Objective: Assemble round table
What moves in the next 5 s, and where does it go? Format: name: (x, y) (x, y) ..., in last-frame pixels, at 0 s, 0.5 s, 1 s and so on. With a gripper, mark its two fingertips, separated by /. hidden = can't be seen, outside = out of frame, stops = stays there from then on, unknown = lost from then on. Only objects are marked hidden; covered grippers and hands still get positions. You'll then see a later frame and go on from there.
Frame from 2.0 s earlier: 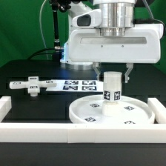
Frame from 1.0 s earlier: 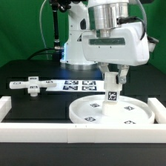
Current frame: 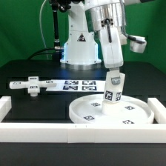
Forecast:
gripper: (116, 81)/(117, 84) (113, 81)/(121, 85) (108, 81)/(127, 83) (104, 83)/(128, 83) (100, 85)/(129, 83) (103, 86)/(130, 83) (106, 86)/(128, 83) (113, 86)/(126, 82) (115, 86)/(120, 82) (117, 87)/(114, 82) (115, 87)/(110, 83)

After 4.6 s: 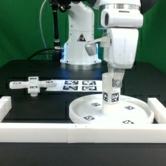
gripper: (117, 87)/(112, 82) (114, 86)/(110, 83) (114, 86)/(111, 83) (113, 86)/(119, 83) (110, 86)/(121, 84) (105, 86)/(122, 85) (103, 85)/(121, 86) (104, 85)/(118, 86) (106, 85)/(117, 86) (113, 84)/(113, 86) (116, 84)/(110, 87)

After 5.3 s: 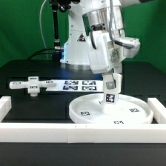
gripper: (118, 82)/(112, 88) (114, 82)/(118, 87) (107, 81)/(128, 85) (104, 83)/(130, 84) (103, 84)/(132, 82) (102, 86)/(128, 82) (103, 86)/(125, 81) (109, 88)/(122, 81) (112, 88)/(116, 81) (112, 87)/(114, 83) (109, 87)/(118, 83)

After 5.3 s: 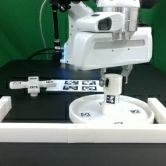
gripper: (107, 86)/(120, 84) (105, 86)/(122, 84) (104, 84)/(122, 86) (105, 84)/(120, 86) (106, 84)/(120, 87) (108, 76)/(133, 79) (107, 71)/(133, 73) (87, 68)/(114, 68) (84, 68)/(111, 66) (82, 69)/(103, 66) (58, 71)/(76, 66)

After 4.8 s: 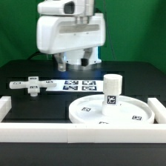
white cross-shaped table base: (33, 85) (33, 85) (33, 85) (33, 85) (33, 85) (33, 85) (33, 85) (33, 85) (32, 85) (43, 76) (64, 64)
gripper: (64, 71)/(82, 66) (58, 71)/(76, 67) (34, 74)/(53, 69) (34, 74)/(52, 69) (21, 79)/(40, 74) (21, 83)/(38, 77) (21, 87)/(38, 80) (22, 89)/(39, 82) (25, 88)/(36, 83) (30, 84)/(42, 78) (57, 63)/(71, 59)

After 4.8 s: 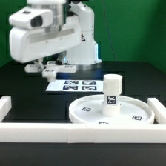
white cross-shaped table base: (51, 70) (84, 56) (83, 57) (98, 56) (107, 58) (114, 61) (113, 65) (112, 70) (112, 71) (112, 71) (114, 71)
gripper: (43, 73)/(56, 69) (77, 57)/(92, 54) (76, 59)/(90, 55) (96, 58)/(110, 54) (103, 60)/(117, 55) (106, 63)/(120, 58) (105, 68)/(119, 63) (105, 72)/(118, 67) (105, 73)/(118, 68) (105, 73)/(118, 68) (104, 73)/(120, 69)

